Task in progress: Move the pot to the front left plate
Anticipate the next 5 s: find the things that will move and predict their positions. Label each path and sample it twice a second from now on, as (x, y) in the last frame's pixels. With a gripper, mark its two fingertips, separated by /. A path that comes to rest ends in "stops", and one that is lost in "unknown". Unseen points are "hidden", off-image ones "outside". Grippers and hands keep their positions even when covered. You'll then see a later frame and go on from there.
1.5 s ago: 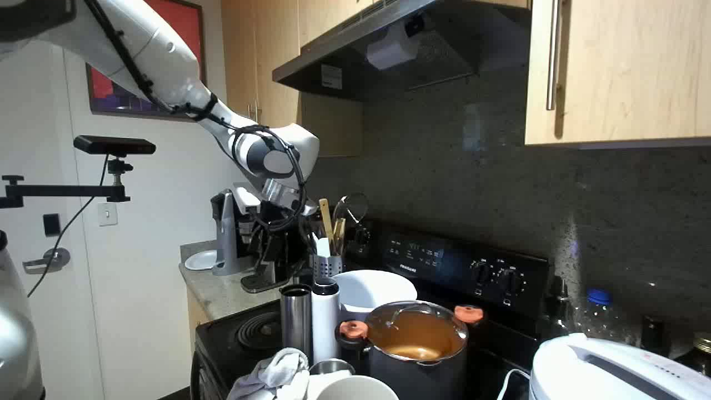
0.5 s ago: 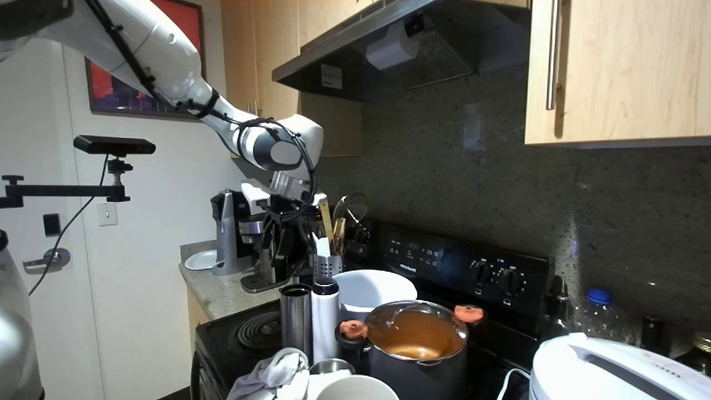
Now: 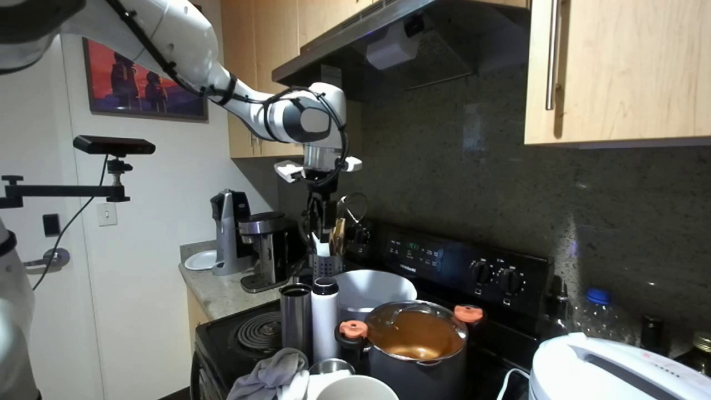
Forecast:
gripper: (326, 241)/(315, 230) (382, 262)/(369, 250) (411, 286)/(396, 274) (415, 289)/(401, 278) (418, 299)/(404, 287) (414, 316)/(400, 303) (410, 320)/(404, 312) (410, 316)/(408, 314) (409, 314)/(407, 311) (407, 308)/(405, 305) (410, 307)/(408, 304)

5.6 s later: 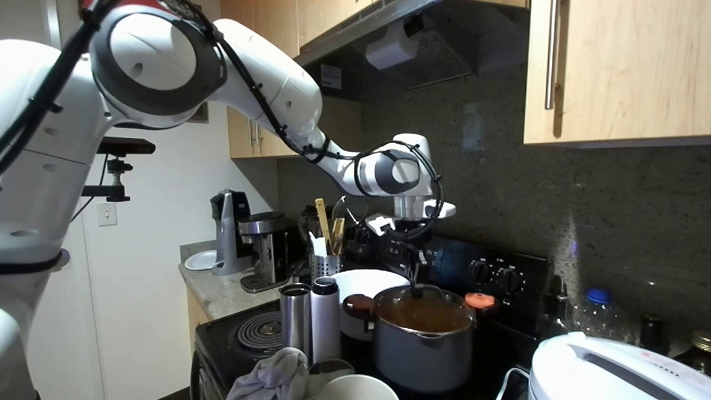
dark pot with glass lid and orange handles: (421, 336) (422, 314) (422, 293) (415, 274) (403, 258) (388, 241) (365, 238) (338, 237) (312, 234) (292, 229) (278, 231)
gripper: (419, 297)/(416, 294) (422, 274)/(420, 272) (421, 257)/(418, 256) (417, 237)/(415, 236) (405, 221)/(403, 220) (388, 203)/(386, 202) (369, 203)/(366, 203) (341, 205)/(339, 205) (317, 202)/(315, 201) (294, 194)/(292, 194) (286, 198)/(283, 197)

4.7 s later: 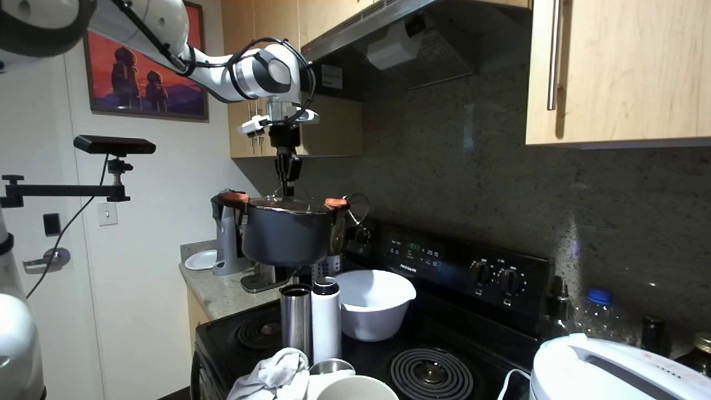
dark pot with glass lid and orange handles: (287, 228) (274, 233) (262, 238) (251, 244) (244, 254) (236, 264) (233, 275) (236, 285) (240, 295) (247, 302) (255, 309)
gripper: (291, 195)/(288, 195) (282, 200)/(280, 199) (267, 205)/(264, 204) (260, 212)/(257, 212) (252, 222)/(249, 221) (243, 231)/(240, 230) (241, 242)/(238, 241) (243, 255)/(240, 253) (245, 265)/(242, 263) (253, 268)/(250, 267) (264, 274)/(261, 273)

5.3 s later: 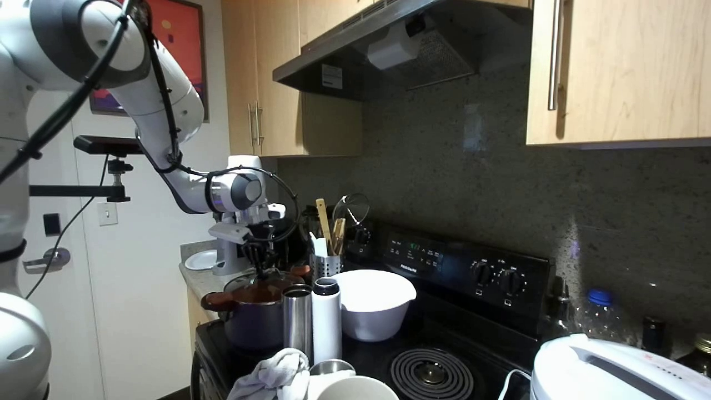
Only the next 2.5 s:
gripper: (265, 278)/(262, 277) (266, 277)/(262, 276) (277, 265)/(263, 261) (286, 251)/(268, 245) (292, 234)/(276, 228) (294, 228)/(279, 222)

